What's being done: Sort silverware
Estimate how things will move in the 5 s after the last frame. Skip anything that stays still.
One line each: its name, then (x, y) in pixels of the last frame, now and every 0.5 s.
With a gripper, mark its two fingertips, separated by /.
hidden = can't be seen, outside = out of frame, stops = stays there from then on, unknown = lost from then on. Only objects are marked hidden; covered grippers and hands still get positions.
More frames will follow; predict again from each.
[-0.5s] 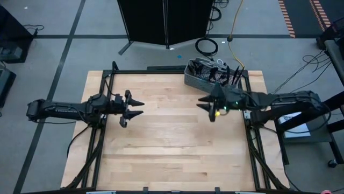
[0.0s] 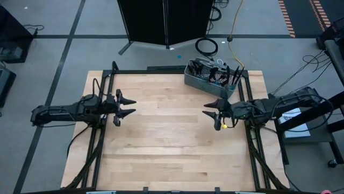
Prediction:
robot's right gripper: (202, 111)/(204, 106) (205, 111)/(206, 106) (208, 107)/(210, 103) (211, 107)/(213, 103) stops

